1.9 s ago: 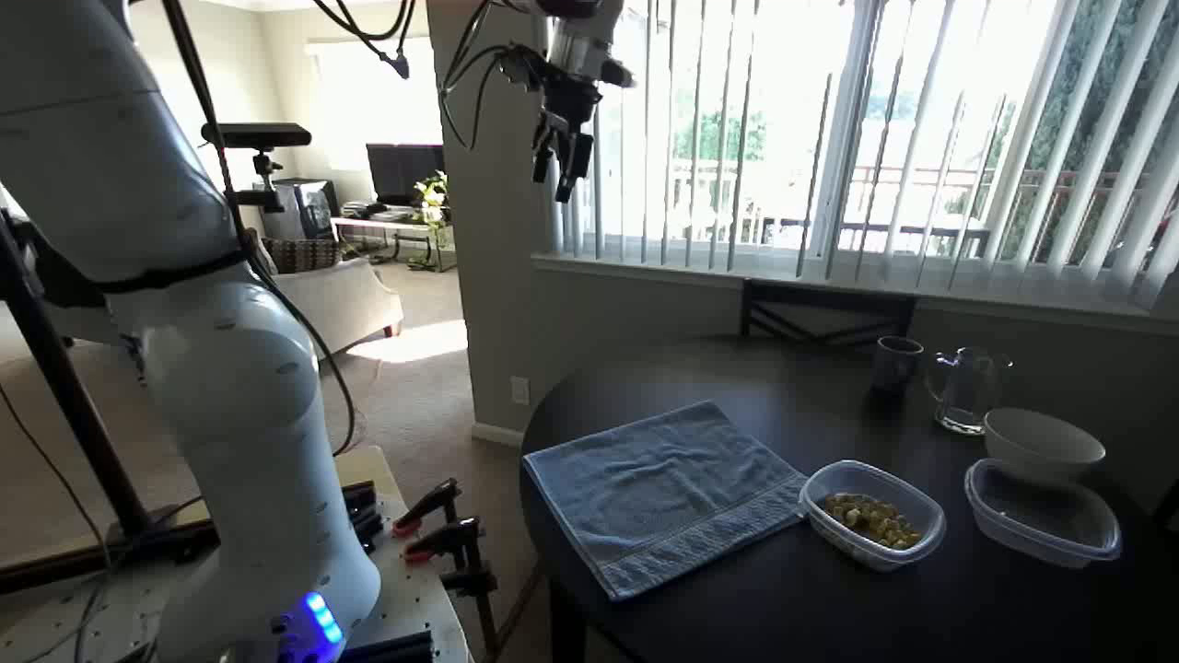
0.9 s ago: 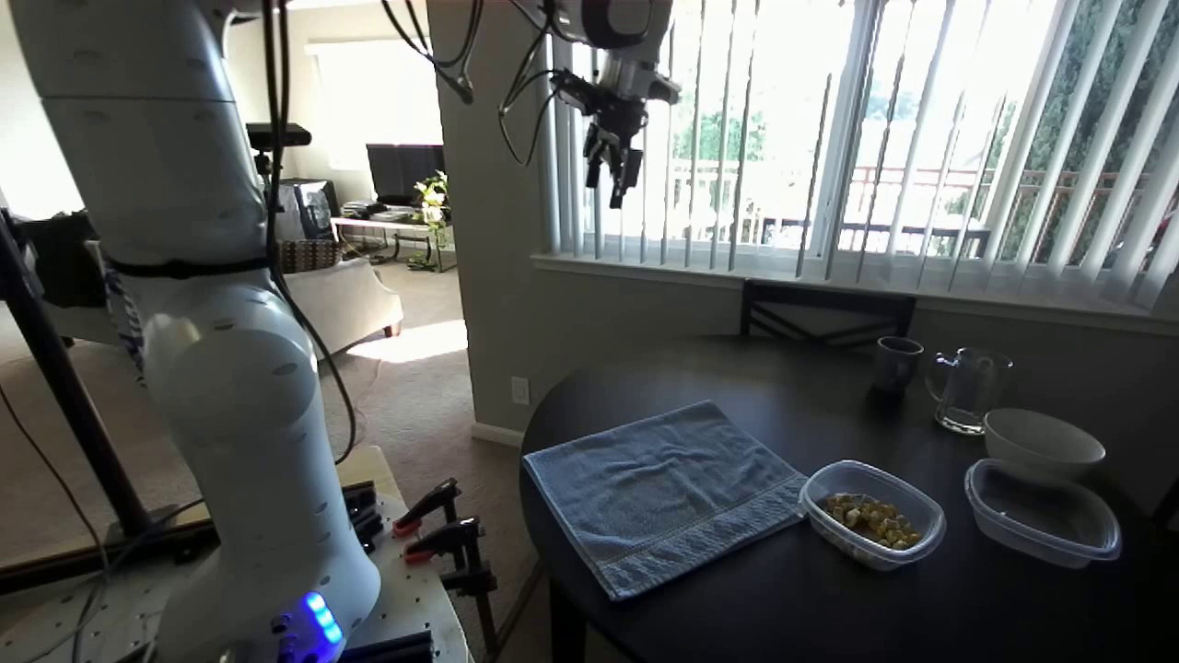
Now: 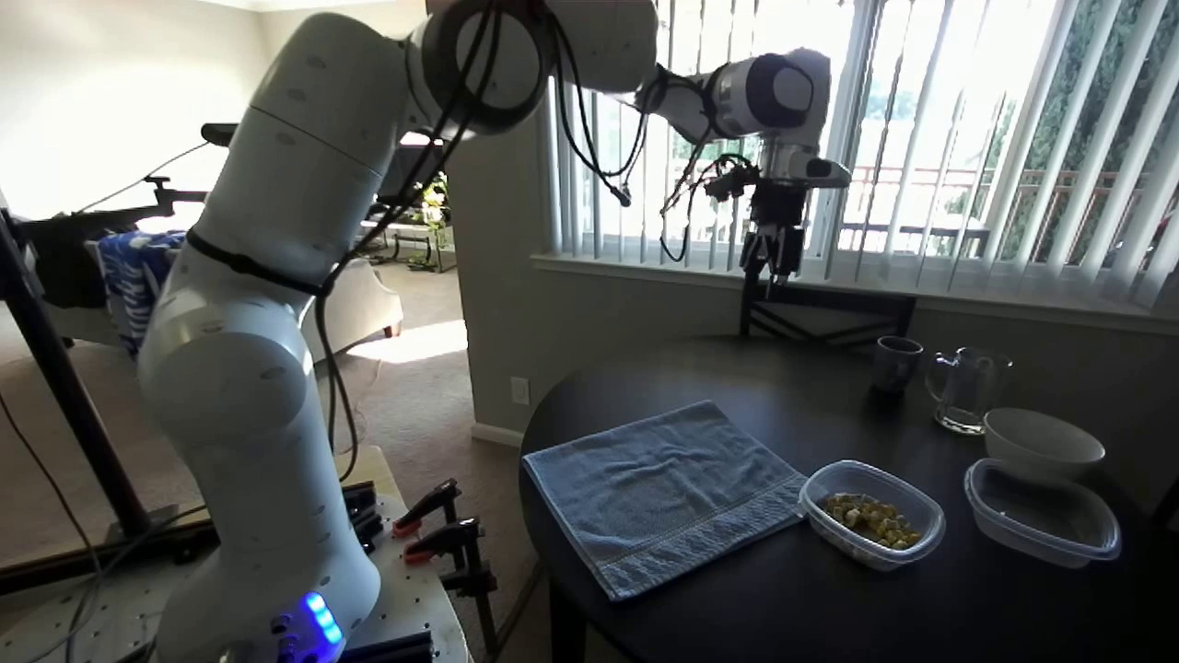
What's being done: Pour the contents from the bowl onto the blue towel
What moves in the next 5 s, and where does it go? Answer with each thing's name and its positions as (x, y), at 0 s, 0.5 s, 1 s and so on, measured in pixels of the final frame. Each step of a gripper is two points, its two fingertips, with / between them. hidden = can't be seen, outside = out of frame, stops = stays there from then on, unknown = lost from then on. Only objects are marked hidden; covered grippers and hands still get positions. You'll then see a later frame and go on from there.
clear plastic container: (871, 514) (871, 514) (871, 514) (871, 514) (871, 514) (871, 514) (870, 513) (866, 513) (863, 512) (883, 511) (908, 509)
gold-wrapped candies: (870, 521) (870, 521) (870, 521) (870, 521) (870, 521) (870, 521) (867, 521) (863, 520) (859, 519) (880, 520) (906, 521)
gripper: (772, 302)/(750, 298) (777, 306)/(756, 305) (832, 362)/(803, 359) (852, 469)/(808, 455) (838, 484)/(784, 469) (838, 486)/(781, 470) (835, 488)/(779, 469) (826, 497)/(776, 475) (814, 494)/(790, 482) (814, 485)/(807, 481) (858, 466)/(853, 464)

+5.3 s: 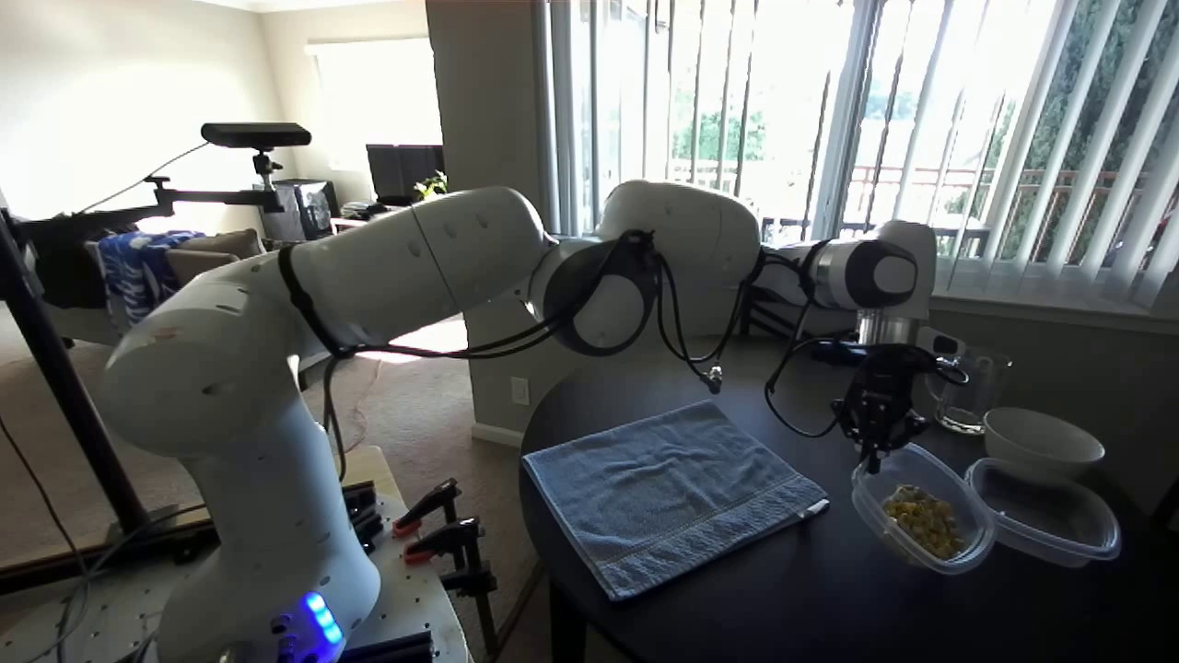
clear plastic container: (921, 508) (821, 477) (742, 444) (696, 409) (652, 385) (616, 394) (591, 393) (581, 396) (577, 403) (587, 414) (606, 418)
gold-wrapped candies: (919, 521) (820, 492) (741, 461) (693, 427) (649, 404) (616, 414) (605, 434) (620, 474) (637, 506) stops
gripper: (873, 474)/(868, 473) (798, 459)/(795, 458) (703, 399)/(702, 399) (648, 347)/(647, 346) (655, 348)/(654, 346) (625, 352)/(623, 349) (600, 346)/(598, 343) (594, 350)/(592, 348) (587, 356)/(585, 353) (583, 370)/(581, 367) (601, 373)/(597, 371)

